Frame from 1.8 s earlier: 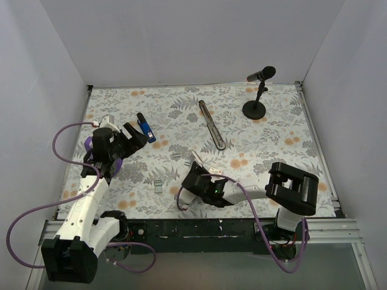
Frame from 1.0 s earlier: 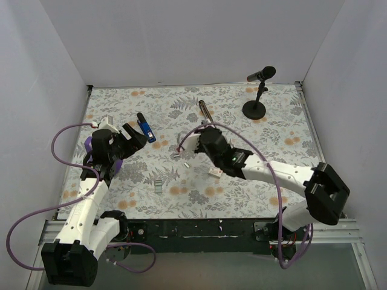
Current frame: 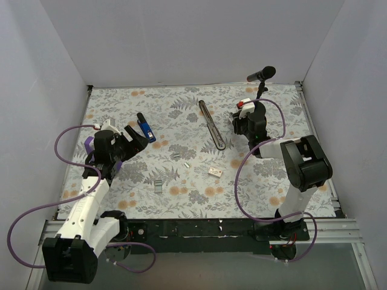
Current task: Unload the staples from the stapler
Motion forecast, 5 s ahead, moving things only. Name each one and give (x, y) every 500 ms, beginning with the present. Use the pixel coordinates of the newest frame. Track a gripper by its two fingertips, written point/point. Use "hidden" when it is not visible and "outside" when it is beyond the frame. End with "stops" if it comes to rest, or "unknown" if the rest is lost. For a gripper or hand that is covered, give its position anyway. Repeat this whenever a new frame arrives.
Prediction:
white stapler: (233, 122) (231, 127) (231, 128) (231, 128) (227, 128) (216, 128) (208, 129) (208, 131) (209, 133) (211, 136) (214, 138)
left gripper: (128, 126)/(148, 140) (128, 126)/(148, 140) (129, 126)/(149, 141) (130, 126)/(150, 141) (140, 121)/(160, 137) (163, 109)/(184, 128) (183, 103)/(202, 122) (194, 112)/(205, 123) (205, 120)/(209, 124) (205, 129)/(208, 132) (204, 138)/(207, 141)
right gripper: (233, 120)/(236, 125) (230, 121)/(233, 127) (228, 118)/(233, 120) (229, 120)/(233, 121) (227, 121)/(231, 123) (217, 121)/(220, 125) (210, 122)/(213, 127) (210, 122)/(213, 128) (210, 123)/(212, 128) (216, 126)/(218, 130) (220, 128)/(221, 131)

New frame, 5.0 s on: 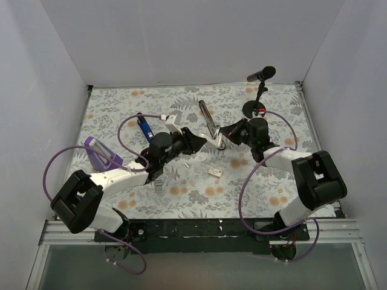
white stapler: (213, 138) (220, 122) (216, 116) (210, 131) (209, 133) (209, 133) (208, 134) (208, 132) (210, 133) (213, 130) (215, 130)
left gripper: (204, 138)/(207, 141) (209, 149)/(212, 152) (200, 130)/(216, 145) (196, 101)/(212, 123) (188, 95)/(206, 120) (191, 106)/(204, 123) (199, 122)/(204, 128) (197, 138)/(199, 141) (198, 140)/(200, 143) (202, 137)/(204, 140) (205, 135)/(206, 139)
right gripper: (220, 128)/(221, 131) (226, 119)/(227, 122) (221, 109)/(222, 113) (211, 120)/(213, 124) (208, 121)/(210, 125) (206, 122)/(208, 126) (204, 123)/(206, 126) (207, 116)/(209, 119) (213, 117)/(215, 121) (217, 117)/(219, 120) (219, 118)/(221, 121)

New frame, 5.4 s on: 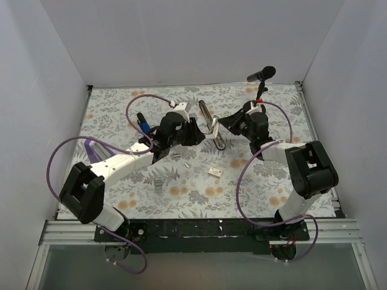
white stapler: (213, 130) (202, 127) (187, 119) (186, 115) (187, 112) stops
left gripper: (204, 134)/(205, 138) (194, 130)/(195, 134) (183, 118)/(184, 125) (185, 113)/(186, 119) (187, 110)/(188, 117) (188, 108)/(189, 116) (190, 105)/(191, 114) (188, 86)/(191, 105) (169, 88)/(175, 100) (140, 118)/(150, 112) (140, 121)/(152, 116)
right gripper: (218, 119)/(220, 122) (217, 117)/(227, 127) (220, 116)/(230, 127) (222, 117)/(231, 129) (222, 116)/(232, 128) (223, 115)/(233, 127) stops

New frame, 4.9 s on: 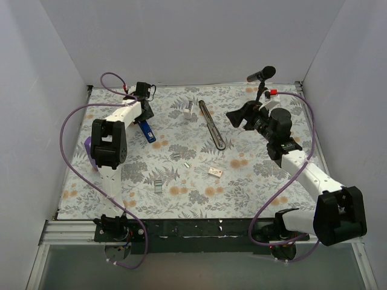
blue stapler: (146, 128) (149, 131) (160, 125) (176, 137) (182, 144) (188, 141) (200, 135) (209, 128) (211, 134) (206, 144) (203, 145)
left gripper: (139, 121)/(152, 115) (142, 123)/(153, 120) (158, 113)/(161, 116) (175, 123)/(176, 129) (182, 129)/(183, 135) (182, 133)/(184, 139) (178, 142)/(181, 148) (163, 138)/(179, 151) (170, 128)/(189, 148) (188, 138)/(198, 152) (194, 144)/(201, 154)
right gripper: (226, 114)/(235, 127) (223, 117)/(233, 129) (211, 122)/(223, 132) (193, 126)/(204, 134) (187, 128)/(194, 134) (196, 126)/(199, 131) (219, 119)/(221, 124) (231, 110)/(233, 115) (231, 111)/(232, 117) (222, 117)/(222, 123) (218, 117)/(219, 124)

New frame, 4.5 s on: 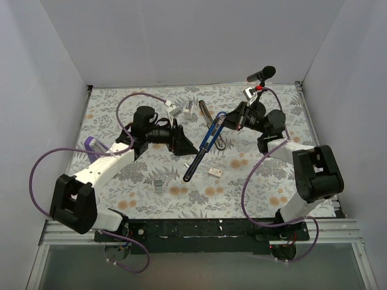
blue stapler: (206, 144) (203, 145) (200, 146) (200, 146) (200, 143) (195, 141) (181, 140) (162, 146) (153, 151) (151, 155) (155, 161)
left gripper: (188, 138)/(198, 152) (194, 144)/(201, 154) (198, 148)/(203, 155) (200, 148)/(204, 154) (200, 146)/(203, 151) (197, 143)/(200, 148) (186, 139)/(189, 144) (167, 143)/(170, 149) (153, 148)/(162, 150) (152, 152)/(161, 155) (154, 160)/(162, 164)

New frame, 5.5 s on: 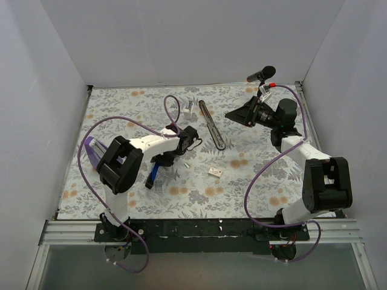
white stapler: (189, 110) (189, 110) (189, 110) (189, 110) (189, 110) (189, 110) (189, 109) (192, 91) (194, 81) stops
blue stapler: (158, 163) (148, 133) (161, 127) (166, 123) (171, 122) (174, 123) (175, 123) (176, 115) (176, 112) (176, 114) (176, 115)
left gripper: (157, 161)/(164, 166) (145, 132)/(154, 132) (160, 126)/(167, 127) (167, 122)/(173, 124) (165, 109)/(172, 119) (169, 100)/(175, 117) (173, 111)/(175, 117) (169, 111)/(170, 115) (167, 112)/(168, 116) (167, 114)/(169, 118) (167, 117)/(169, 120)
right gripper: (225, 115)/(226, 118) (225, 115)/(227, 118) (225, 116)/(227, 119) (226, 116)/(227, 119) (225, 117)/(227, 120) (225, 117)/(227, 120) (225, 117)/(227, 120) (225, 117)/(227, 120) (224, 117)/(228, 120) (221, 117)/(228, 121) (212, 117)/(221, 121)

